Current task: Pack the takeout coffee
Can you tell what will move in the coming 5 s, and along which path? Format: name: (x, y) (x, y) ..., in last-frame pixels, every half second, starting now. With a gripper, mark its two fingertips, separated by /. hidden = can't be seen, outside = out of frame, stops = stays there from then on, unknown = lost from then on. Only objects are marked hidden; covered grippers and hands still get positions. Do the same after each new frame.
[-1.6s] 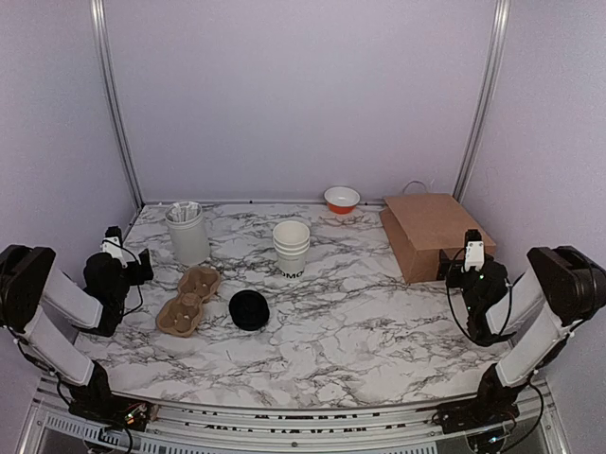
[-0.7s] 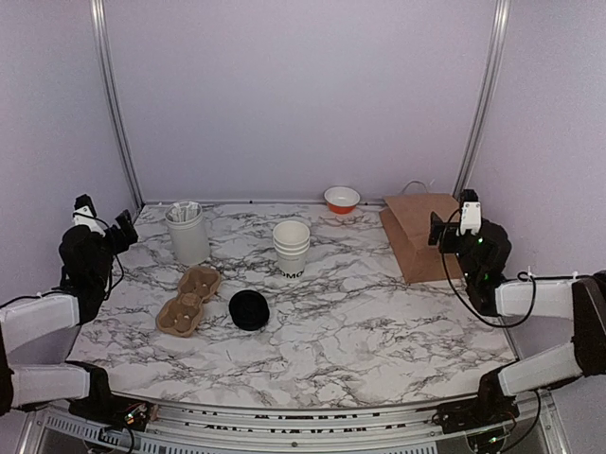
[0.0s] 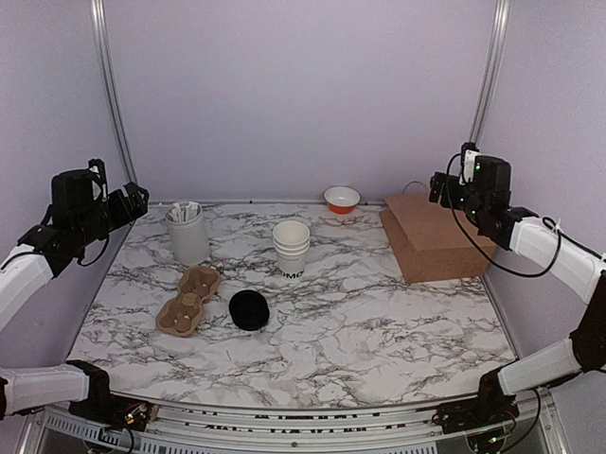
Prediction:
robot's left gripper: (117, 210)/(147, 193) (133, 222)/(162, 209) (159, 229)/(187, 222) (161, 228)/(188, 222) (161, 228)/(188, 222) (162, 228)/(189, 223) (164, 230)/(190, 224) (169, 232)/(195, 227) stops
robot's right gripper: (430, 180)/(464, 187) (353, 203)/(386, 202) (311, 211)/(327, 210) (303, 224)/(311, 224) (302, 225)/(306, 225) (303, 228)/(309, 228) (305, 225)/(305, 225) (301, 226)/(306, 226) (303, 227)/(311, 227) (307, 226)/(315, 225) (309, 228)/(316, 228)

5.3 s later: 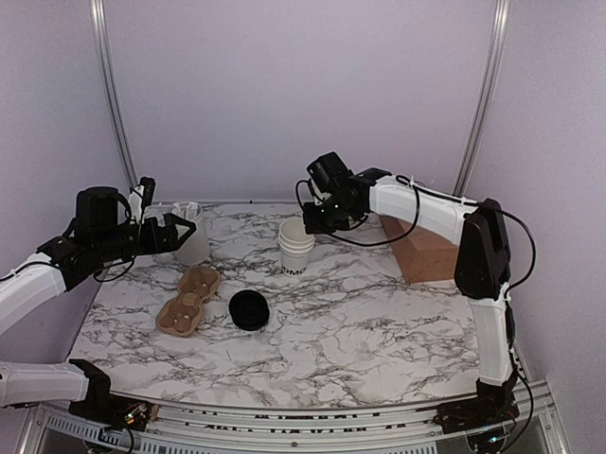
white paper cup: (295, 242) (295, 225) (300, 203) (332, 252) (338, 276) (327, 287) (318, 291) (318, 292) (325, 290) (328, 286) (340, 281)
robot's left gripper: (169, 232)/(195, 227) (170, 233)/(196, 229) (189, 246)/(216, 245) (208, 281)/(235, 282) (219, 294)/(237, 294) (222, 299)/(238, 300) (223, 300)/(237, 301) (220, 287)/(235, 288) (215, 279)/(230, 279) stops
robot's right gripper: (313, 229)/(314, 229) (314, 212)/(314, 212) (319, 193)/(319, 193) (355, 225)/(355, 224) (355, 266)/(355, 266) (346, 263)/(351, 262) (329, 265)/(349, 259) (286, 280)/(314, 266) (299, 287)/(319, 274) (325, 278)/(329, 275) (344, 261)/(345, 261)

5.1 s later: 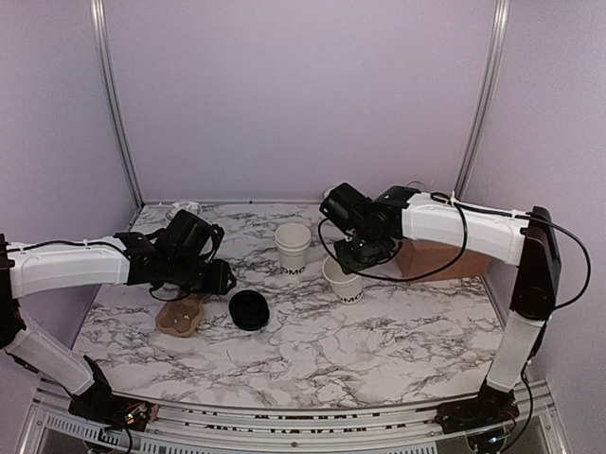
white paper cup: (344, 279) (324, 285) stops
black plastic lid: (249, 307) (249, 307) (249, 307) (249, 307) (249, 307) (249, 306) (251, 300) (255, 274) (274, 233) (294, 196) (292, 166)
robot's left gripper: (220, 283)/(235, 283) (223, 288)/(238, 289) (228, 290)/(242, 291) (225, 295)/(239, 297) (229, 299)/(240, 301) (231, 303)/(240, 305) (236, 300)/(237, 300) (240, 277)/(241, 277) (261, 235)/(262, 235) (289, 199)/(290, 199) (295, 180)/(295, 179)
robot's right gripper: (355, 262)/(356, 262) (337, 268)/(343, 267) (330, 261)/(350, 259) (331, 222)/(368, 223) (339, 213)/(376, 215) (340, 206)/(376, 209) (340, 206)/(376, 209) (333, 209)/(367, 211) (308, 221)/(333, 220) (324, 196)/(338, 182) (317, 195)/(329, 157)

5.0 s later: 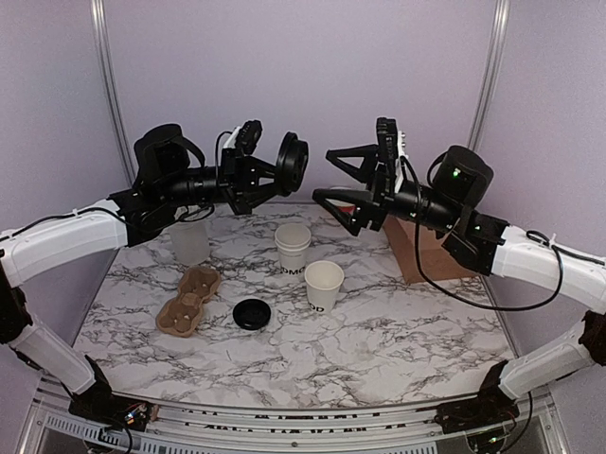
black plastic lid: (292, 164) (298, 170) (299, 171) (300, 172) (300, 174) (301, 172) (322, 189) (333, 227) (329, 254) (326, 263) (325, 270)
robot's left gripper: (295, 180)/(295, 179) (302, 188)/(302, 188) (302, 189)/(302, 188) (304, 191)/(304, 190) (304, 192)/(304, 191) (305, 198)/(304, 187) (280, 210)/(287, 196) (250, 222)/(265, 215) (237, 224)/(252, 219) (236, 227)/(252, 223) (236, 231)/(252, 227)
robot's right gripper: (314, 195)/(327, 156) (297, 199)/(315, 156) (291, 197)/(309, 156) (292, 197)/(309, 160) (292, 196)/(308, 161) (294, 191)/(308, 162) (314, 196)/(333, 176) (329, 238)/(351, 220) (321, 269)/(341, 252) (320, 269)/(341, 251) (318, 280)/(338, 261)

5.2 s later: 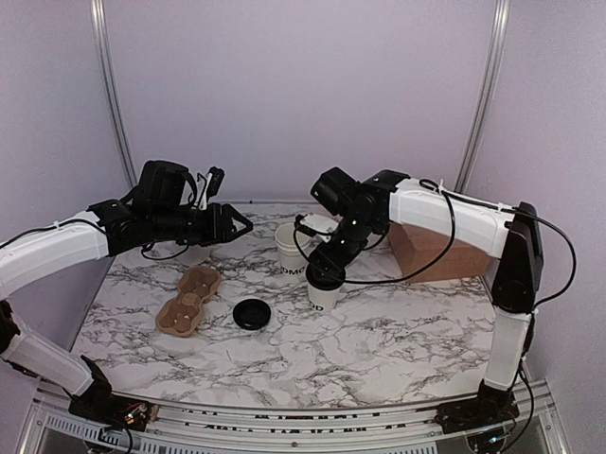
robot's left gripper: (236, 231)/(252, 227) (241, 235)/(256, 232) (273, 259)/(289, 256) (291, 263)/(304, 260) (295, 265)/(307, 262) (299, 263)/(309, 261) (300, 268)/(310, 266) (300, 270)/(309, 269) (302, 266)/(311, 265) (300, 267)/(310, 265) (299, 272)/(308, 271)
robot's right gripper: (317, 278)/(337, 258) (318, 270)/(339, 250) (349, 249)/(370, 244) (353, 254)/(365, 254) (349, 257)/(360, 258) (347, 262)/(358, 263) (346, 265)/(356, 266) (343, 267)/(354, 267) (344, 267)/(355, 267) (343, 266)/(356, 266) (343, 262)/(357, 262)

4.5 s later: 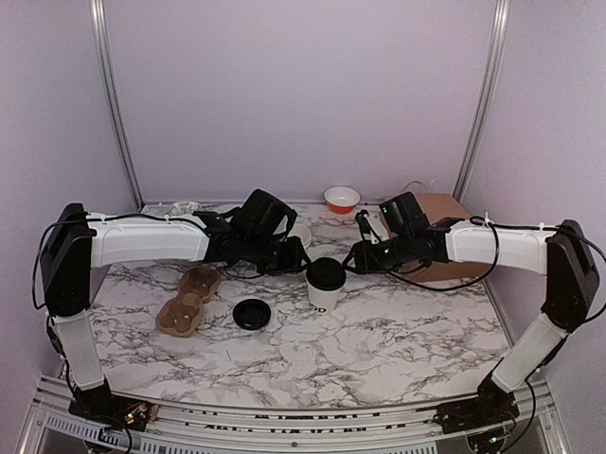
robot's left gripper: (300, 267)/(310, 265) (299, 272)/(308, 271) (300, 275)/(308, 274) (297, 277)/(305, 276) (293, 279)/(301, 279) (297, 268)/(306, 267) (300, 272)/(308, 272) (299, 273)/(308, 273) (300, 276)/(308, 276) (301, 277)/(308, 277) (303, 270)/(311, 271)

